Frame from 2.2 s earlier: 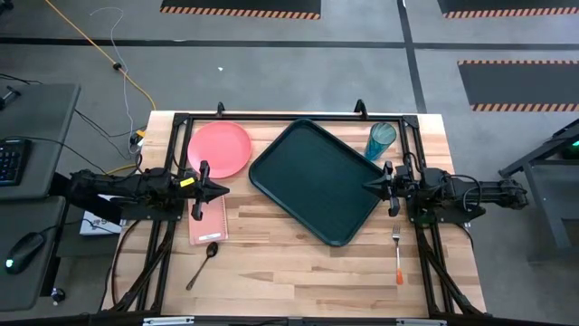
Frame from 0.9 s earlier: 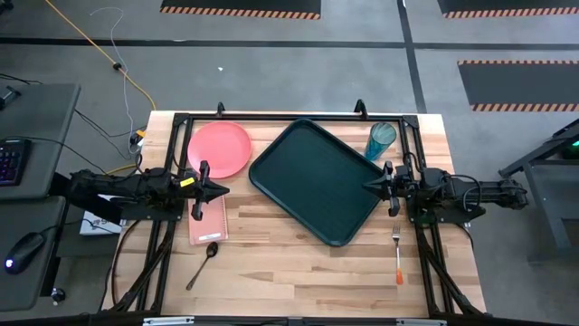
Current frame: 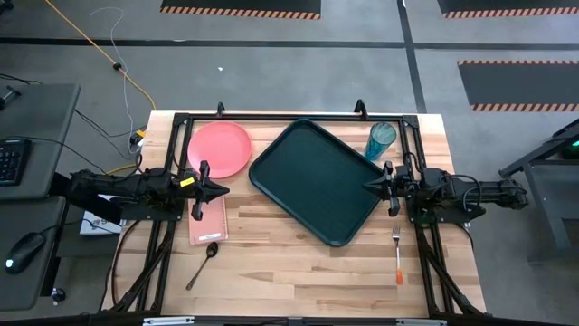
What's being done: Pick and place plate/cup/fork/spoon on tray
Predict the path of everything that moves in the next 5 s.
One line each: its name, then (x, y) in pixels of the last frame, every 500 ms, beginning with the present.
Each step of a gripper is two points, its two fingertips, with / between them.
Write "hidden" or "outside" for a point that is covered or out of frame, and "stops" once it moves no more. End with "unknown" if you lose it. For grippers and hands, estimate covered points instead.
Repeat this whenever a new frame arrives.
robot's right gripper: (363, 187)/(363, 187) (363, 187)/(363, 187) (372, 166)/(372, 166) (377, 134)/(377, 134) (366, 134)/(376, 130) (364, 139)/(374, 135) (366, 144)/(376, 139) (376, 143)/(376, 143) (361, 140)/(361, 140) (361, 186)/(361, 186) (368, 194)/(368, 194)

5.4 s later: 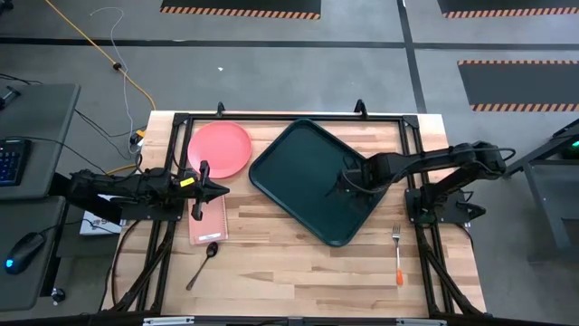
robot's right gripper: (366, 192)/(366, 192) (363, 190)/(363, 190) (361, 191)/(364, 187) (361, 193)/(364, 188) (360, 191)/(363, 186) (352, 178)/(356, 173) (346, 200)/(349, 193) (371, 212)/(375, 206) (389, 232)/(395, 228) (401, 244)/(408, 242) (399, 252)/(406, 251)

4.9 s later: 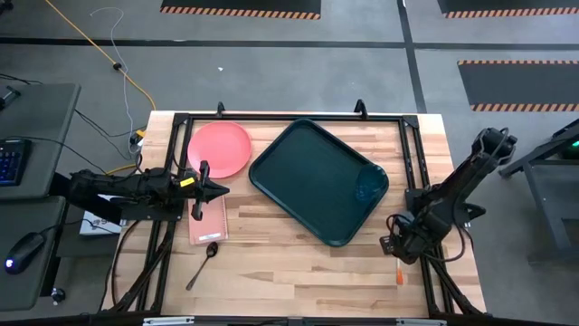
fork with orange handle: (398, 255) (398, 255) (398, 255) (398, 255) (392, 258) (362, 241) (324, 200) (321, 192) (310, 187) (300, 181) (293, 175)
robot's right gripper: (399, 251)/(405, 250) (398, 250)/(405, 249) (396, 248)/(403, 248) (395, 249)/(401, 248) (397, 250)/(397, 250) (358, 239)/(358, 239) (322, 192)/(322, 192) (324, 189)/(324, 189) (316, 190)/(316, 190) (296, 177)/(296, 177) (290, 174)/(290, 174)

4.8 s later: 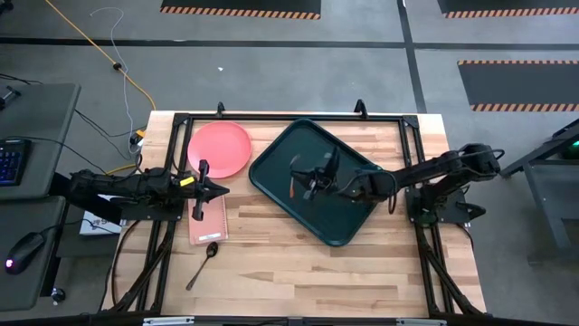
fork with orange handle: (293, 176) (292, 173) (287, 168) (278, 177) (277, 183) (277, 184) (271, 193) (264, 202) (261, 208) stops
robot's left gripper: (230, 191)/(229, 191) (223, 175)/(223, 175) (242, 170)/(242, 184) (271, 179)/(272, 195) (280, 180)/(281, 196) (281, 192)/(281, 194) (270, 179)/(271, 181) (260, 185)/(260, 187) (242, 231)/(241, 232) (249, 228)/(248, 229) (251, 225)/(250, 226)
robot's right gripper: (291, 174)/(291, 174) (291, 170)/(291, 170) (287, 164)/(287, 164) (278, 177)/(278, 177) (278, 184)/(278, 184) (277, 184)/(277, 184) (277, 186)/(277, 179) (277, 186)/(278, 175) (280, 200)/(278, 187) (281, 208)/(278, 194) (281, 211)/(278, 198)

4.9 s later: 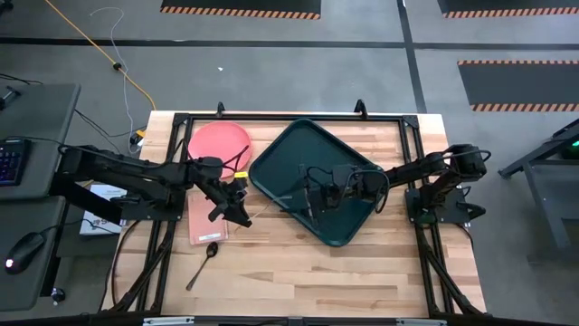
fork with orange handle: (262, 212) (262, 213) (262, 213) (262, 213) (265, 202) (268, 188) (270, 178) (270, 181) (268, 178) (260, 162) (277, 153)
robot's left gripper: (251, 225)/(250, 226) (251, 225)/(250, 226) (251, 225)/(250, 226) (251, 225)/(250, 226) (256, 206)/(251, 211) (261, 172)/(260, 184) (262, 182)/(262, 193) (261, 186)/(261, 190) (256, 185)/(256, 185) (247, 170)/(247, 170) (271, 165)/(271, 165)
robot's right gripper: (282, 211)/(278, 198) (281, 210)/(279, 200) (281, 209)/(279, 201) (279, 203)/(279, 203) (287, 193)/(287, 193) (291, 171)/(291, 171) (288, 167)/(288, 167) (290, 165)/(290, 165) (289, 165)/(289, 164) (308, 163)/(314, 149) (308, 162)/(315, 147)

